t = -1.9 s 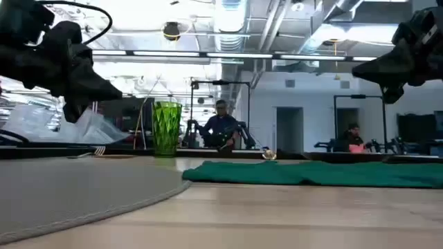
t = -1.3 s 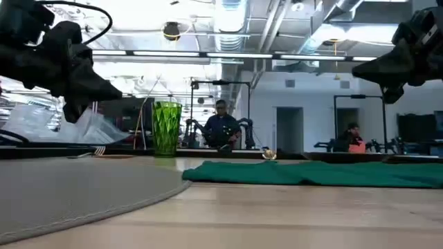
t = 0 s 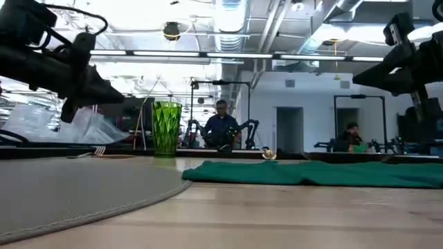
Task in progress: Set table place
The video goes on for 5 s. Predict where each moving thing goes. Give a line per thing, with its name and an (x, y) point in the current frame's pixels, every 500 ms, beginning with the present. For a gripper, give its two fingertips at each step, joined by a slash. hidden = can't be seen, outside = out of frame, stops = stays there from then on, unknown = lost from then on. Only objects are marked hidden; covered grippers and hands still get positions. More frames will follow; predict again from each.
left gripper: (124, 98)/(123, 101) (123, 107)/(122, 111) (165, 85)/(163, 89) (207, 64)/(205, 68) (244, 43)/(242, 47) (244, 19)/(244, 24) (242, 0)/(253, 6) (243, 55)/(237, 71) (253, 101)/(244, 116) (234, 118)/(225, 130) (214, 136)/(207, 144)
right gripper: (352, 78)/(353, 82) (370, 33)/(370, 38) (369, 21)/(370, 25) (368, 9)/(369, 12) (365, 3)/(367, 6) (366, 15)/(367, 20) (374, 43)/(374, 53) (351, 91)/(355, 107) (386, 123)/(403, 142) (388, 128)/(404, 143) (389, 133)/(405, 143)

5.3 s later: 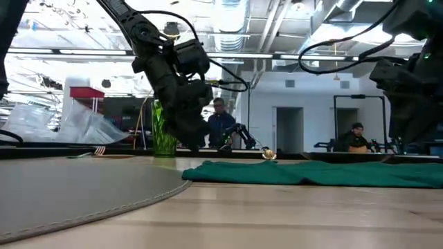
green cloth napkin: (321, 174) (321, 173) (321, 173) (323, 173) (328, 174) (305, 173) (280, 170) (269, 169) (246, 160) (234, 151) (255, 147)
left gripper: (203, 146)/(195, 153) (214, 153)/(204, 159) (225, 158)/(213, 163) (228, 157)/(217, 163) (234, 159)/(229, 163) (200, 158)/(196, 159) (177, 146)/(173, 147) (165, 149)/(161, 149) (184, 117)/(180, 118) (206, 89)/(202, 90) (234, 78)/(230, 80)
right gripper: (390, 136)/(406, 144) (389, 136)/(404, 143) (387, 135)/(403, 142) (388, 135)/(403, 143) (389, 136)/(404, 143) (393, 138)/(407, 145) (406, 156)/(421, 158) (403, 160)/(415, 161) stops

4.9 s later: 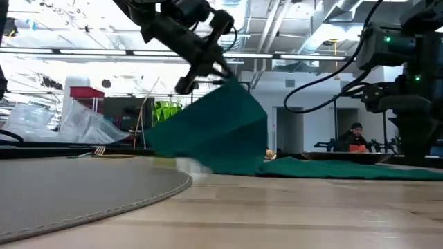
green cloth napkin: (255, 147) (258, 147) (262, 149) (252, 151) (206, 145) (196, 147) (212, 149) (234, 151) (240, 154) (246, 156) (251, 154)
left gripper: (233, 77)/(230, 80) (237, 80)/(233, 82) (233, 82)/(228, 84) (189, 82)/(185, 82) (146, 81)/(142, 81) (159, 81)/(155, 81) (195, 88)/(191, 89) (229, 98)/(225, 100) (238, 106)/(234, 108) (247, 110)/(243, 112) (255, 100)/(251, 103)
right gripper: (408, 162)/(418, 163) (395, 160)/(402, 161) (372, 157)/(379, 158) (382, 162)/(389, 163) (389, 167)/(395, 167) (390, 169)/(396, 169) (390, 169)/(396, 169) (379, 167)/(385, 168) (351, 162)/(356, 163) (329, 158)/(333, 160) (330, 160)/(334, 162)

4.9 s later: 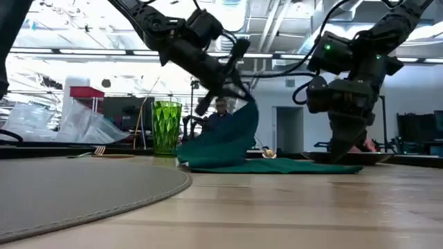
green cloth napkin: (248, 154) (259, 158) (261, 160) (264, 162) (266, 163) (266, 163) (266, 163) (264, 162) (261, 161) (267, 160) (270, 156)
left gripper: (254, 100)/(251, 102) (258, 98)/(251, 107) (234, 114)/(226, 119) (210, 130)/(201, 131) (191, 144)/(181, 142) (194, 149)/(185, 152) (195, 155)/(188, 160) (204, 147)/(200, 150) (230, 127)/(226, 130) (255, 116)/(251, 119) (274, 104)/(271, 108)
right gripper: (330, 160)/(334, 162) (330, 160)/(334, 162) (329, 160)/(333, 161) (328, 159)/(332, 160) (326, 158)/(331, 160) (325, 158)/(330, 160) (325, 158)/(330, 160) (326, 158)/(330, 160) (327, 158)/(331, 160) (334, 158)/(338, 159) (339, 156)/(344, 157)

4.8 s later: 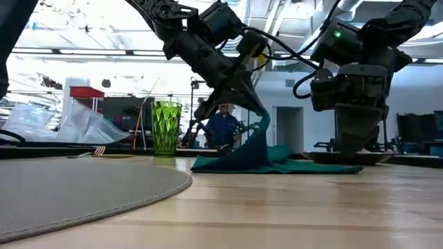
green cloth napkin: (268, 159) (272, 151) (276, 165) (276, 165) (276, 165) (276, 165) (276, 165) (276, 165) (277, 165) (278, 165) (274, 165)
left gripper: (267, 113)/(264, 116) (284, 91)/(282, 95) (291, 82)/(282, 95) (254, 117)/(240, 127) (225, 134)/(205, 142) (221, 143)/(199, 149) (219, 148)/(197, 152) (213, 150)/(193, 153) (212, 153)/(199, 155) (210, 156)/(204, 158) (198, 156)/(194, 158)
right gripper: (342, 158)/(347, 160) (335, 152)/(340, 154) (337, 148)/(342, 149) (338, 151)/(342, 153) (336, 153)/(341, 154) (334, 153)/(339, 154) (333, 153)/(338, 154) (332, 152)/(337, 153) (331, 151)/(336, 152) stops

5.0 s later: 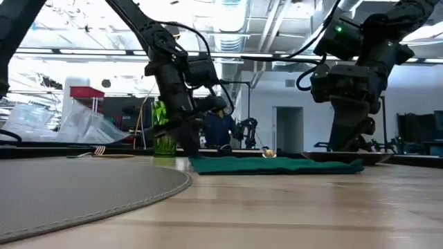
green cloth napkin: (274, 165) (246, 163) (230, 158) (226, 153) (208, 152) (180, 150) (159, 149) (178, 152) (198, 154) (208, 153) (215, 154)
left gripper: (198, 156)/(194, 158) (184, 141)/(180, 142) (199, 123)/(195, 124) (216, 114)/(212, 115) (205, 112)/(201, 114) (184, 111)/(180, 112) (172, 113)/(168, 113) (197, 119)/(193, 120) (218, 121)/(215, 122) (231, 117)/(228, 119) (249, 124)/(246, 126)
right gripper: (329, 149)/(334, 151) (330, 149)/(335, 151) (333, 150)/(338, 152) (316, 134)/(320, 135) (305, 127)/(310, 129) (309, 135)/(313, 137) (311, 142)/(316, 143) (313, 143)/(317, 145) (314, 144)/(318, 146) (313, 143)/(317, 145) (310, 142)/(315, 143)

